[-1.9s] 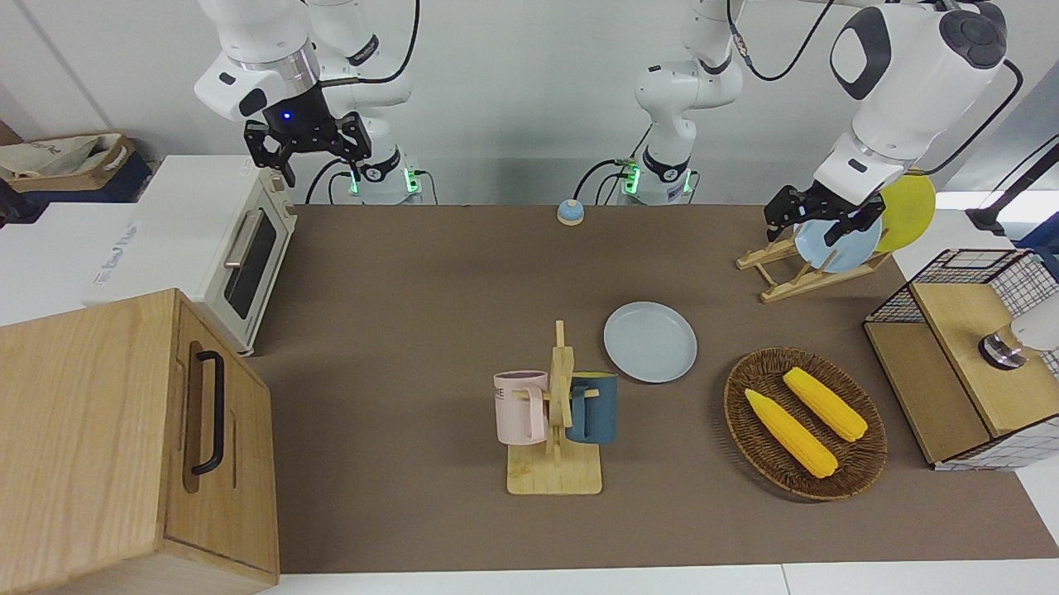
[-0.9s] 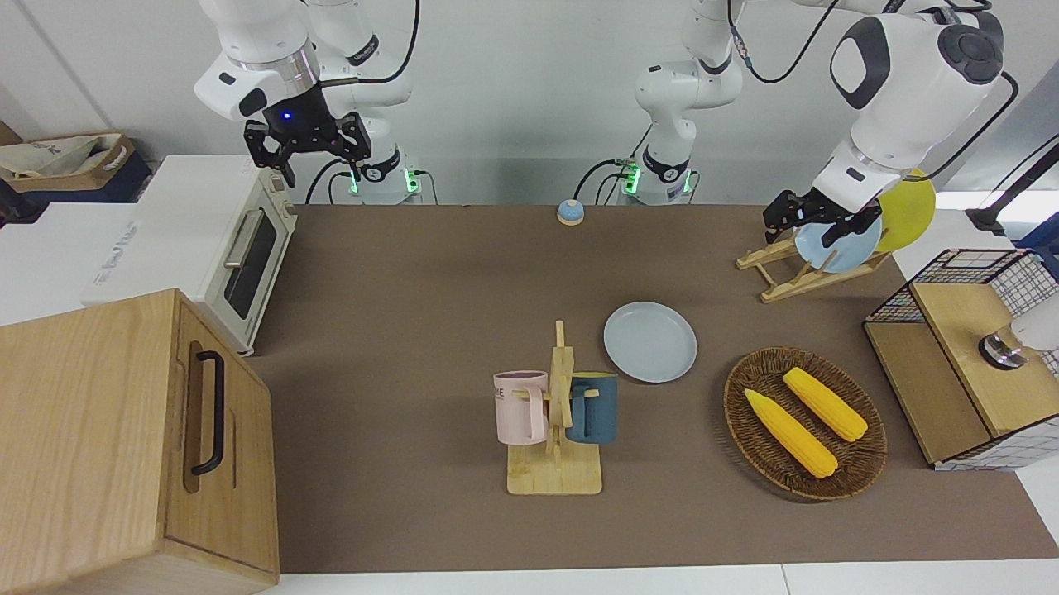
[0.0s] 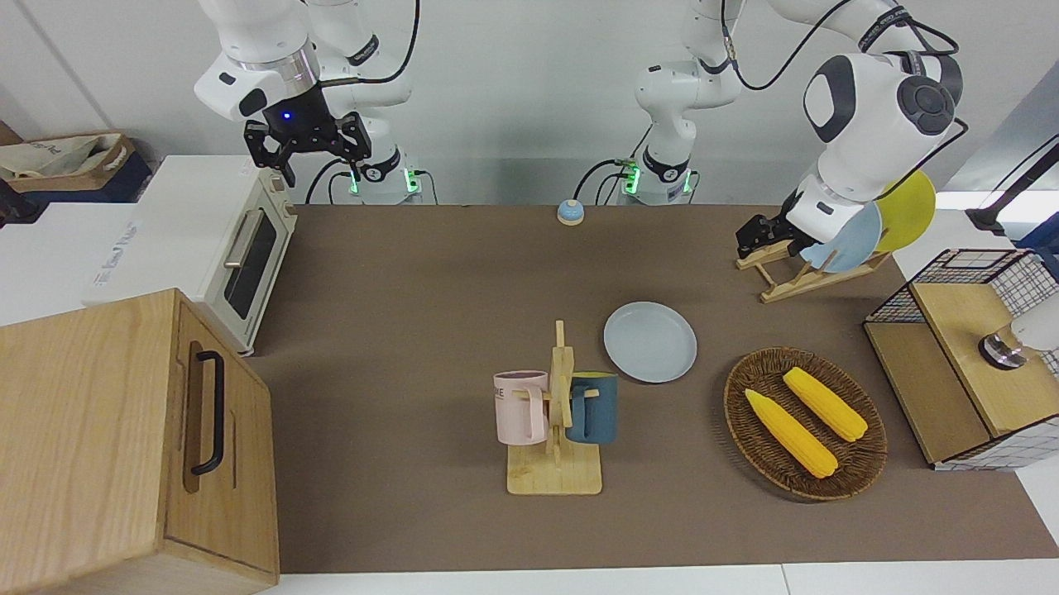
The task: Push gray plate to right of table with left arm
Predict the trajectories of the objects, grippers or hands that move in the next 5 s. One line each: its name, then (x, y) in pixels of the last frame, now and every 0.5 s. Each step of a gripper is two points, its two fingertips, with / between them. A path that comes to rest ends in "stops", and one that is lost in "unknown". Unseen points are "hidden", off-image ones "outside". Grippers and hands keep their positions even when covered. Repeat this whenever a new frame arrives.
gray plate: (650, 342) (650, 342) (650, 342) (650, 342) (650, 342) (649, 342) (647, 342) (644, 342) (637, 343) (608, 336) (579, 330)
right gripper: (741, 259)/(789, 258) (726, 277)/(769, 273) (683, 296)/(728, 289) (674, 307)/(716, 300) (671, 312)/(712, 305) (669, 319)/(699, 312) (667, 326)/(684, 320) (666, 332)/(672, 326) (665, 331)/(672, 326) (638, 325)/(645, 320) (611, 318)/(618, 313)

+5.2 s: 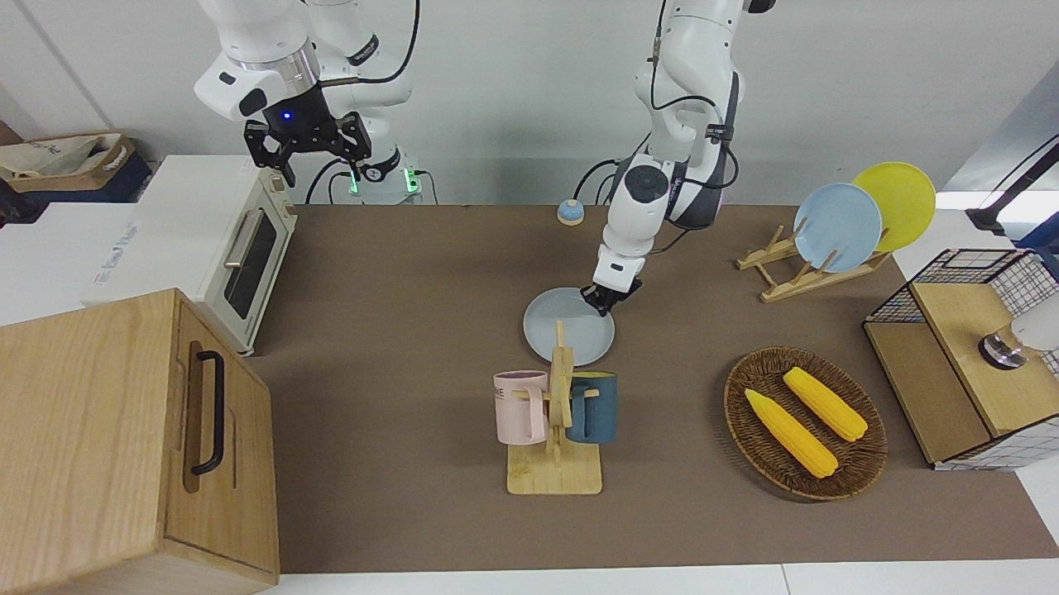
gray plate: (568, 327) (555, 322) (534, 314) (496, 307) (474, 303) (447, 301) (435, 301) stops
right gripper: (601, 316)/(607, 311) (588, 312)/(594, 307) (566, 302)/(572, 297) (527, 294)/(534, 289) (505, 290)/(512, 285) (477, 286)/(483, 283) (465, 286)/(472, 283) (457, 291)/(464, 286) (456, 292)/(479, 281) (455, 294)/(495, 276) (487, 287)/(532, 269)

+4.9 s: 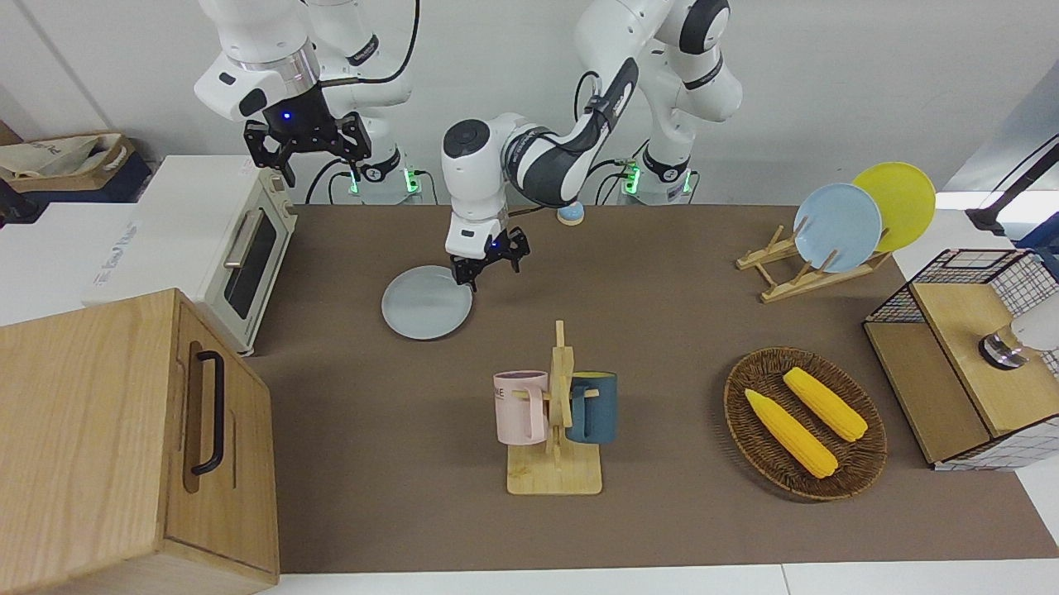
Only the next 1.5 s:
right gripper: (473, 291)/(518, 273) (523, 277)/(571, 259) (607, 259)/(661, 247) (702, 240)/(761, 236)

